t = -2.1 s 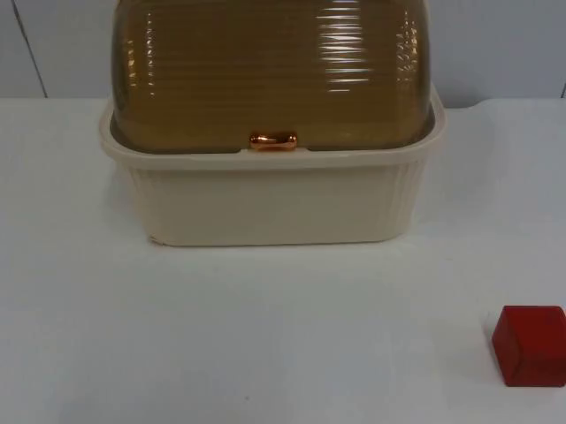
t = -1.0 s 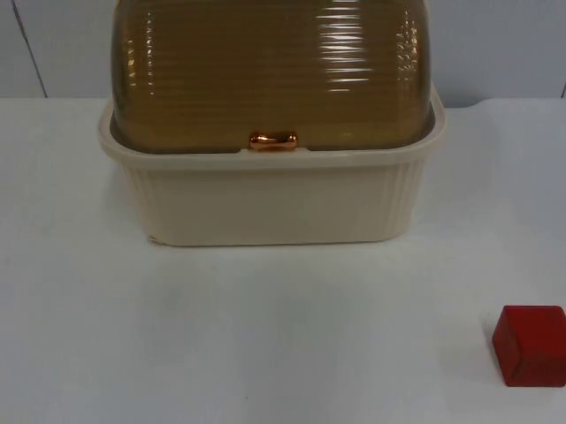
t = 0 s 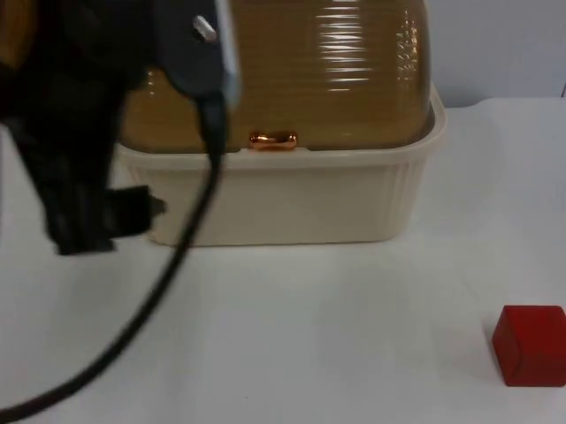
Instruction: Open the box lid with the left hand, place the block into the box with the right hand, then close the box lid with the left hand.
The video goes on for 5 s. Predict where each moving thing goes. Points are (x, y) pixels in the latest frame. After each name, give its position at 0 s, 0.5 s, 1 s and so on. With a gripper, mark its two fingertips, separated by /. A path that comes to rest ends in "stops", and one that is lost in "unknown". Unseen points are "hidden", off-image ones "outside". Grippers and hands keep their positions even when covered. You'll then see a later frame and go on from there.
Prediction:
translucent brown box lid: (271, 71) (271, 71) (271, 71) (271, 71) (271, 71) (271, 69) (271, 70) (271, 52) (270, 25) (270, 16) (270, 19)
robot's left gripper: (123, 78)/(135, 198) (247, 83)/(260, 190) (278, 145)/(281, 187) (272, 158)/(272, 158) (276, 175)/(276, 175) (270, 160)/(270, 161) (271, 164)/(271, 164) (273, 138)/(273, 138) (260, 46)/(260, 46) (246, 13)/(246, 13) (298, 84)/(298, 84)

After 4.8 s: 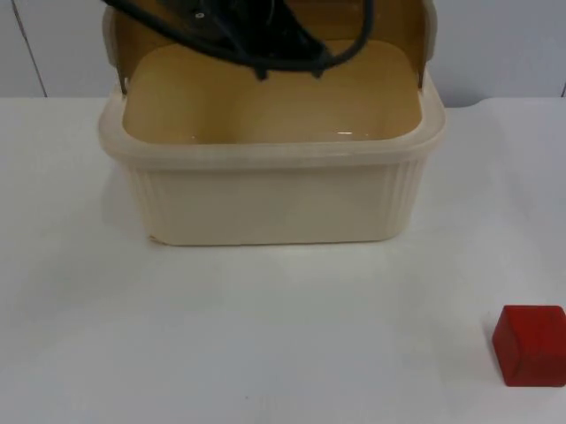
red block: (533, 345) (533, 345) (533, 345) (533, 345) (533, 345) (533, 345) (533, 345) (533, 345) (533, 345) (533, 345) (555, 345)
robot's left gripper: (264, 57)/(264, 57) (203, 2)/(203, 2) outside outside outside outside outside outside outside stops
robot's right gripper: outside outside outside outside outside outside outside (526, 283)/outside (493, 312)/outside (492, 349)/outside (530, 354)/outside

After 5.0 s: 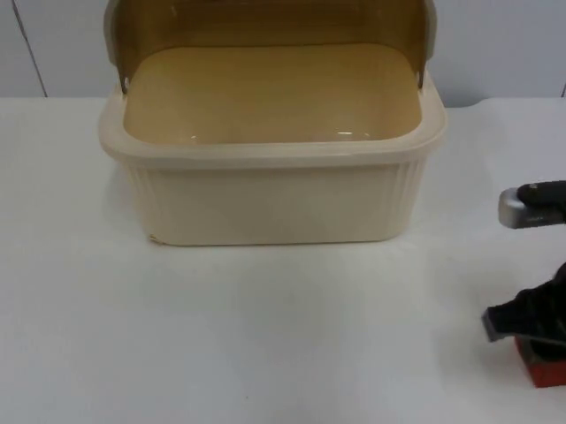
red block: (555, 345) hidden hidden hidden (419, 15) hidden hidden hidden hidden hidden hidden
robot's right gripper: (530, 354)/outside outside outside outside (380, 38)/(422, 25) (333, 85)/(370, 73) (317, 97)/(370, 82) (333, 51)/(410, 30) outside outside outside

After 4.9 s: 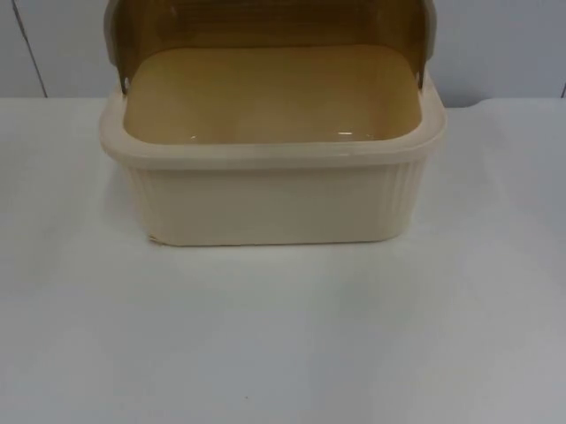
translucent brown box lid: (270, 21) (270, 21) (270, 21) (270, 21) (270, 21) (270, 20) (270, 12) (271, 66) stops
robot's left gripper: outside outside outside outside outside outside (279, 17)/(279, 18) (271, 133)/(271, 134) outside outside outside

